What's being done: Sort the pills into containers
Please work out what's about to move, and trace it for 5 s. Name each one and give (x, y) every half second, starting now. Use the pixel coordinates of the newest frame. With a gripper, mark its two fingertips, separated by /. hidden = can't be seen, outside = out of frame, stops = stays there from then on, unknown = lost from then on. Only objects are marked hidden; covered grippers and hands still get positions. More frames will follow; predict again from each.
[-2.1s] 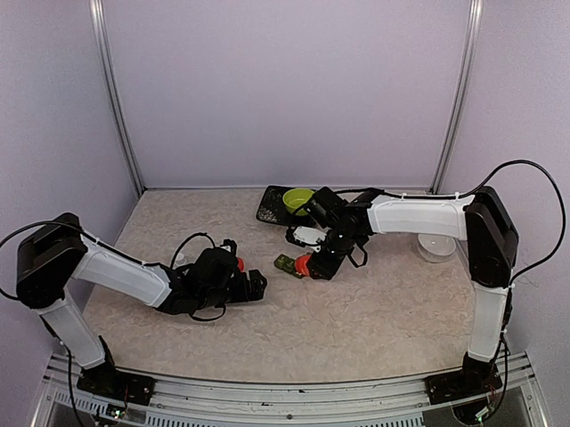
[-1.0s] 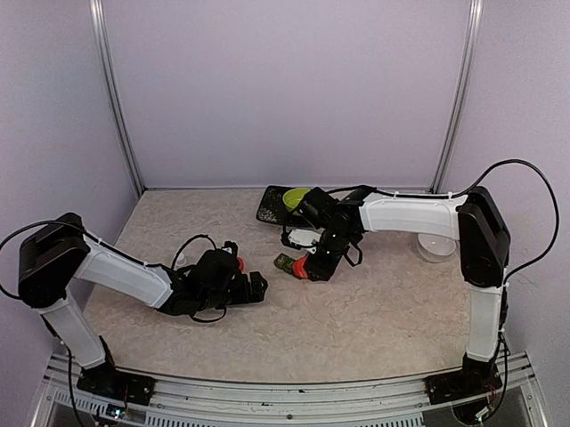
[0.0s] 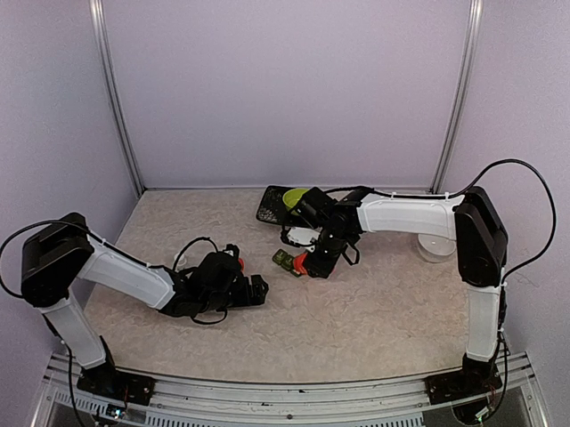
red pill bottle: (308, 263) (307, 263) (306, 262) (304, 260) (306, 262) (309, 265) (318, 255) (327, 244) (353, 233) (372, 227) (370, 234)
robot's left gripper: (235, 290)/(267, 287) (236, 291)/(267, 287) (236, 291)/(268, 287) (236, 291)/(268, 288) (237, 291)/(268, 287) (237, 290)/(268, 287) (236, 289)/(268, 286) (236, 274)/(268, 270) (225, 253)/(259, 249) (212, 259)/(245, 259) (223, 257)/(250, 258)
robot's right gripper: (312, 275)/(321, 259) (310, 274)/(318, 258) (310, 274)/(318, 259) (308, 272)/(317, 257) (310, 278)/(318, 262) (310, 276)/(319, 261) (311, 274)/(321, 259) (316, 257)/(329, 241) (346, 241)/(358, 219) (363, 241)/(372, 216) (357, 249)/(365, 226)

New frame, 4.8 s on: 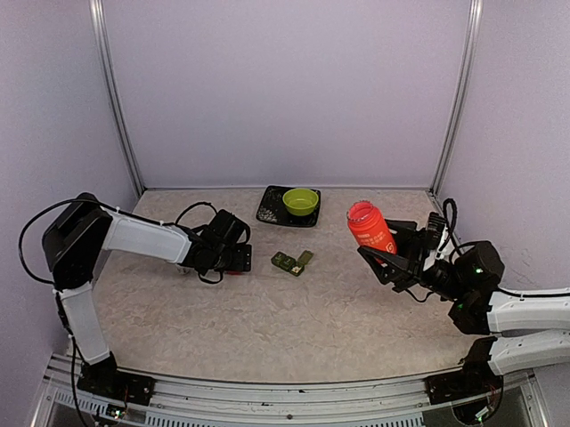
red pill bottle: (372, 231) (366, 237) (365, 235) (361, 239) (357, 246) (352, 255) (346, 261) (345, 256) (345, 252) (344, 250) (341, 248)
red bottle cap: (235, 265) hidden hidden hidden hidden (283, 241) (306, 232) (316, 232) (323, 233) stops
robot's left gripper: (220, 257)/(248, 258) (223, 262)/(248, 264) (226, 262)/(245, 264) (227, 263)/(244, 264) (242, 245)/(259, 244) (279, 236)/(294, 234) (301, 230)/(312, 226) (317, 230)/(327, 225) stops
robot's right gripper: (361, 246)/(369, 222) (355, 251)/(363, 228) (354, 250)/(362, 226) (351, 252)/(359, 228) (346, 263)/(354, 239) (340, 274)/(347, 249) (337, 276)/(344, 251) (337, 270)/(346, 246) (337, 267)/(346, 244) (336, 265)/(346, 242) (331, 262)/(343, 240)

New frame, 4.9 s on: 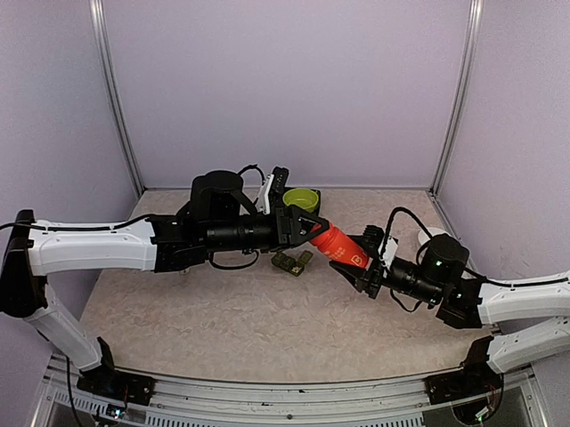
red pill bottle: (341, 248) (341, 249) (344, 254) (347, 259) (343, 269) (336, 277) (336, 259) (340, 244) (338, 247) (337, 250) (338, 252)
red bottle cap: (321, 232) (322, 235) (324, 238) (326, 240) (321, 251) (313, 261) (314, 244) (318, 230) (315, 234) stops
robot's left gripper: (315, 232)/(328, 227) (318, 234)/(330, 229) (326, 231)/(336, 229) (325, 234)/(333, 240) (322, 244)/(324, 260) (318, 249)/(314, 286) (295, 240)/(304, 263) (295, 230)/(312, 227) (303, 240)/(320, 234) (309, 240)/(321, 235) (312, 238)/(321, 239)
robot's right gripper: (331, 261)/(343, 239) (332, 262)/(346, 241) (337, 264)/(350, 242) (336, 271)/(345, 249) (334, 287)/(336, 265) (328, 300)/(323, 279) (330, 278)/(333, 254) (330, 260)/(341, 237) (328, 263)/(339, 239) (326, 265)/(337, 242) (327, 268)/(337, 245)

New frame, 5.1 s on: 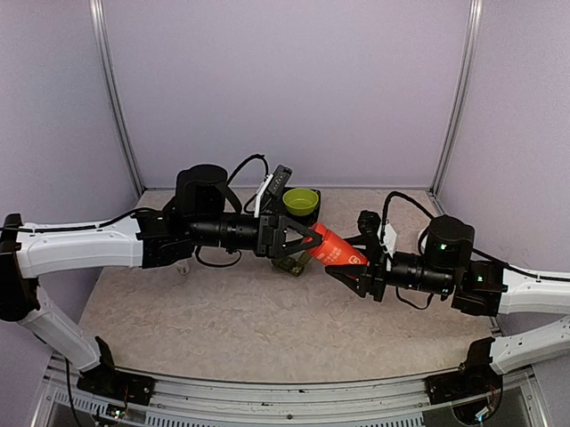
red pill bottle: (338, 253) (335, 267) (335, 262) (334, 258) (334, 254) (333, 255) (333, 259) (331, 271) (326, 286) (328, 275) (331, 263)
red bottle cap: (314, 238) (312, 249) (311, 247) (311, 245) (311, 244) (311, 245) (311, 246) (307, 256) (301, 272) (303, 264) (308, 253)
robot's left gripper: (312, 238)/(320, 240) (313, 245)/(312, 260) (298, 238)/(300, 259) (298, 243)/(310, 236) (304, 252)/(317, 242) (309, 251)/(316, 244) (313, 249)/(318, 248) (307, 251)/(305, 267) (296, 238)/(283, 283) (303, 243)/(311, 249) (304, 253)/(312, 249)
robot's right gripper: (327, 269)/(336, 247) (329, 285)/(329, 266) (332, 282)/(335, 261) (330, 267)/(341, 245) (326, 272)/(337, 249) (327, 272)/(338, 248) (329, 275)/(339, 252) (322, 288)/(325, 270) (323, 310)/(320, 291) (325, 281)/(332, 258) (325, 281)/(335, 257)

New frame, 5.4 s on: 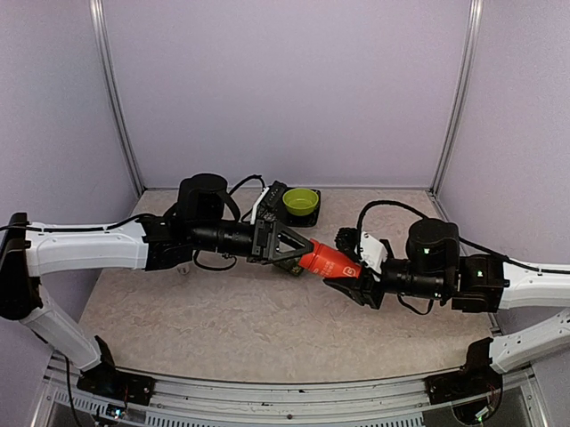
red pill bottle: (331, 263) (333, 269) (332, 275) (335, 267) (334, 269) stops
robot's left gripper: (305, 251)/(312, 248) (310, 246)/(312, 253) (306, 236)/(310, 243) (306, 255)/(317, 253) (312, 254)/(318, 253) (312, 252)/(317, 254) (309, 250)/(315, 257) (308, 249)/(313, 256) (308, 251)/(313, 257) (310, 256)/(315, 262) (311, 257)/(315, 262)
robot's right gripper: (326, 280)/(336, 256) (323, 293)/(330, 273) (326, 291)/(333, 270) (329, 284)/(337, 262) (326, 284)/(335, 261) (325, 285)/(334, 263) stops

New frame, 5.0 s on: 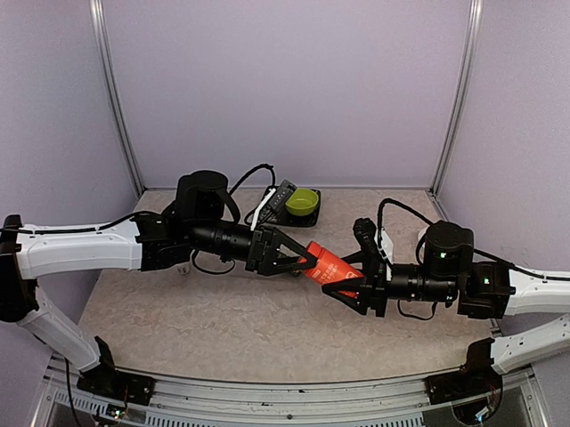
red pill bottle: (333, 271) (329, 263) (297, 249) (272, 242) (248, 237) (223, 231) (209, 230) (205, 232) (201, 231) (204, 239) (205, 241)
red bottle cap: (309, 257) (306, 250) (278, 236) (255, 229) (235, 224) (214, 219) (203, 217) (200, 219) (198, 217) (201, 225) (203, 227)
robot's left gripper: (311, 257)/(315, 262) (306, 250)/(311, 253) (278, 239)/(290, 241) (241, 227)/(256, 229) (216, 227)/(232, 228) (201, 223)/(218, 225) (195, 219)/(212, 221) (191, 221)/(209, 224) (187, 221)/(205, 224) (192, 229)/(209, 232) (190, 229)/(214, 233)
robot's right gripper: (324, 286)/(332, 266) (323, 291)/(340, 254) (329, 285)/(349, 249) (329, 287)/(350, 251) (330, 289)/(351, 254) (331, 292)/(352, 257) (331, 293)/(353, 258) (333, 295)/(354, 260) (334, 296)/(355, 261) stops

